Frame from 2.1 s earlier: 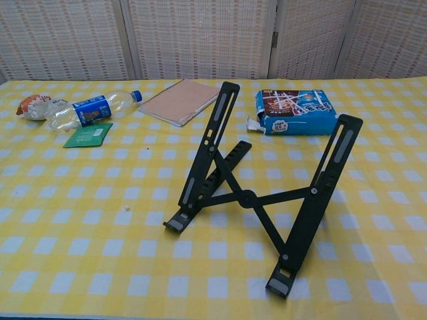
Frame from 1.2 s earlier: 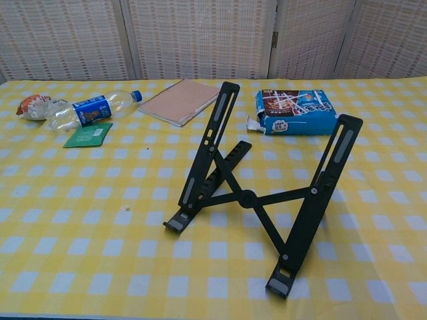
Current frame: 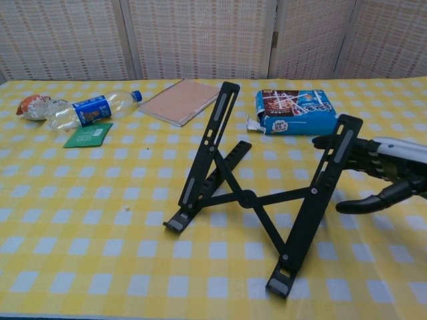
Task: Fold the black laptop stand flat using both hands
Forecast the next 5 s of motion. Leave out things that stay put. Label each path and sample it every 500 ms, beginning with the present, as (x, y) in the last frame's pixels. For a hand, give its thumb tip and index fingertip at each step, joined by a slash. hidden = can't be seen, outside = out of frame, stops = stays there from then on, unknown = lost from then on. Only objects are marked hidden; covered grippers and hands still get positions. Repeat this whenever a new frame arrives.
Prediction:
black folding laptop stand: (260, 191) (234, 182) (197, 172) (191, 179) (189, 191) (191, 195) stops
left robot hand: outside outside outside outside (0, 173)/(14, 107) (0, 185)/(40, 116) (0, 193)/(42, 124) (0, 199)/(38, 129) (2, 202)/(43, 132) (27, 205)/(72, 139) (94, 193)/(128, 150)
right robot hand: (336, 207)/(312, 141) (262, 177)/(245, 121) (209, 164)/(191, 109) (222, 201)/(175, 126) (231, 247)/(161, 152) (257, 229)/(185, 138) (276, 187)/(218, 134) (270, 183)/(216, 165) (273, 200)/(212, 178) (291, 182)/(216, 139) (303, 123)/(226, 89)

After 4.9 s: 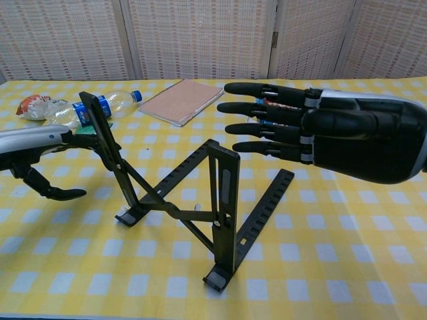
black folding laptop stand: (193, 197) (193, 197) (193, 197) (193, 197) (193, 197) (190, 197) (159, 191) (151, 196) (164, 188) (175, 184) (177, 181)
left robot hand: (86, 193)/(121, 147) (125, 196)/(156, 159) (123, 187)/(149, 161) (124, 186)/(148, 163) (128, 188)/(150, 167) (125, 189)/(145, 174) (91, 190)/(114, 175) (87, 194)/(118, 155) (118, 155)/(146, 115) (131, 151)/(157, 101) (114, 147)/(143, 88)
right robot hand: (302, 122)/(224, 87) (307, 125)/(232, 93) (312, 132)/(238, 100) (316, 134)/(241, 102) (319, 137)/(244, 104) (322, 141)/(244, 107) (326, 153)/(244, 115) (338, 147)/(250, 108) (368, 98)/(263, 59) (410, 63)/(285, 12) (405, 68)/(284, 26)

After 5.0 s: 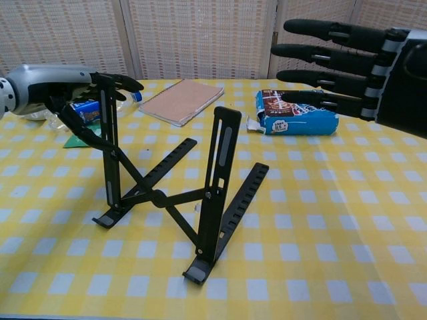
black folding laptop stand: (177, 181) (187, 201) (187, 201) (189, 201) (197, 205) (204, 209) (206, 209) (206, 209) (207, 210) (207, 209) (205, 207)
left robot hand: (114, 147)/(143, 88) (77, 117)/(104, 54) (90, 170)/(124, 110) (112, 188)/(151, 130) (126, 204)/(167, 142) (133, 204)/(174, 138) (131, 190)/(169, 127) (144, 181)/(179, 122) (158, 179)/(192, 122) (168, 180)/(200, 124) (173, 182)/(204, 125)
right robot hand: (405, 68)/(284, 26) (398, 81)/(282, 19) (340, 202)/(262, 85) (332, 218)/(262, 109) (333, 216)/(267, 113) (331, 212)/(269, 116) (313, 194)/(286, 149) (292, 199)/(282, 180) (274, 214)/(264, 195) (263, 220)/(250, 202) (250, 218)/(237, 201)

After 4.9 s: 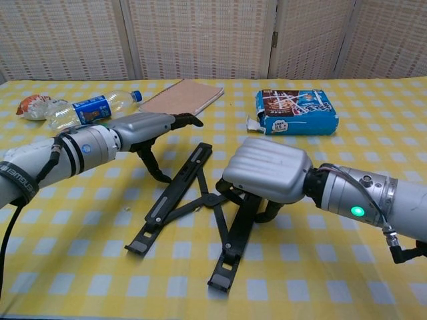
black folding laptop stand: (206, 208) (198, 204) (191, 203) (191, 203) (191, 203) (188, 202) (184, 200) (181, 199) (185, 207) (189, 209) (193, 213)
left robot hand: (171, 181)/(204, 125) (179, 183)/(207, 128) (149, 157)/(175, 94) (109, 147)/(133, 83) (101, 143)/(123, 81) (98, 147)/(119, 85) (96, 149)/(118, 87) (94, 151)/(116, 89) (93, 153)/(115, 91) (92, 153)/(114, 89) (78, 144)/(100, 80)
right robot hand: (254, 219)/(241, 202) (235, 215)/(221, 198) (230, 219)/(163, 174) (228, 227)/(153, 188) (222, 232)/(149, 198) (223, 230)/(149, 199) (215, 225)/(143, 192) (205, 218)/(138, 183) (202, 214)/(142, 188) (207, 215)/(164, 199) (221, 205)/(154, 173)

